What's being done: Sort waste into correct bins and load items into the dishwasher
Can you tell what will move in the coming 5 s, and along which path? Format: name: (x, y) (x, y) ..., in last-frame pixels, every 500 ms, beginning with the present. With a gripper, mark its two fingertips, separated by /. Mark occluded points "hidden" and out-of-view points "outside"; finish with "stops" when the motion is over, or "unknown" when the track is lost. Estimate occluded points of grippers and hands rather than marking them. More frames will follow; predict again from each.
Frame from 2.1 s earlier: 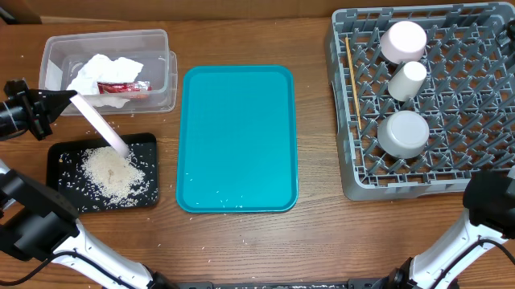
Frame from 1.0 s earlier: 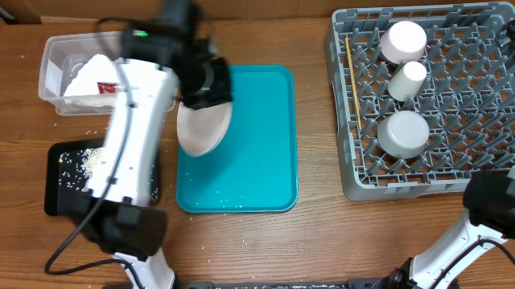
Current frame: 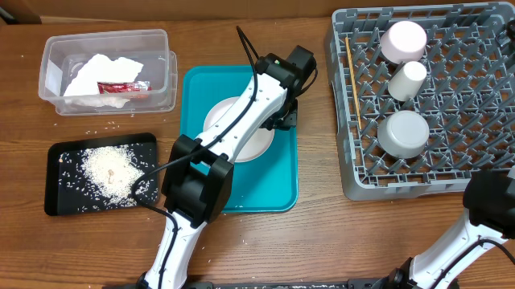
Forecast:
pale pink plate: (239, 129) (239, 129) (239, 129) (239, 129) (239, 129) (239, 129) (239, 129) (246, 116) (338, 27) (373, 27) (359, 47)
robot's left gripper: (264, 123)/(276, 124) (190, 55)/(234, 44) (78, 70)/(119, 43) (66, 83)/(107, 55) stops
robot's right gripper: (502, 45)/outside (465, 21)/(483, 63) (299, 57)/(338, 69) (265, 119)/(295, 122) (257, 131)/(275, 133) (262, 138)/(280, 140) (265, 145)/(275, 146) (283, 119)/(284, 119) (382, 41)/(382, 41) (416, 38)/(416, 38) (387, 48)/(396, 51)

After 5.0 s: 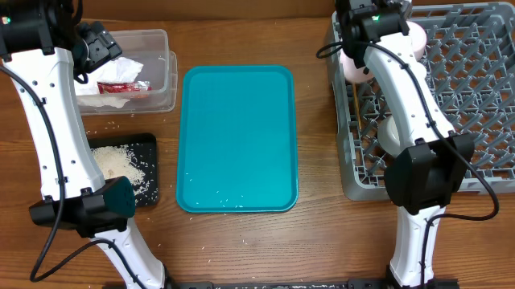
pale pink plate: (359, 47) (358, 39) stops
robot's right gripper: (387, 48)/(396, 51) (360, 6)/(394, 20) (387, 17)/(430, 41) (388, 82)/(436, 98) (390, 148)/(438, 162) (396, 151)/(447, 163) (416, 187)/(472, 196) (384, 171)/(429, 172) (356, 171)/(393, 161) (359, 167)/(396, 157) (373, 161)/(411, 161)

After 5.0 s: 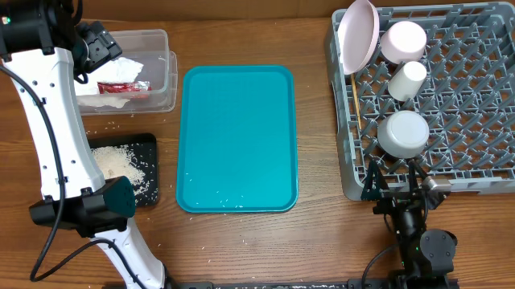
robot's left gripper: (66, 83)/(107, 55) (66, 83)/(107, 55) (66, 83)/(107, 55) (66, 83)/(107, 55) (80, 109)/(124, 86) (106, 176)/(147, 152) (131, 167)/(171, 159) (132, 173)/(171, 165) (141, 170)/(182, 168) stops
robot's right gripper: (373, 161)/(411, 161) (385, 159)/(427, 163) stops

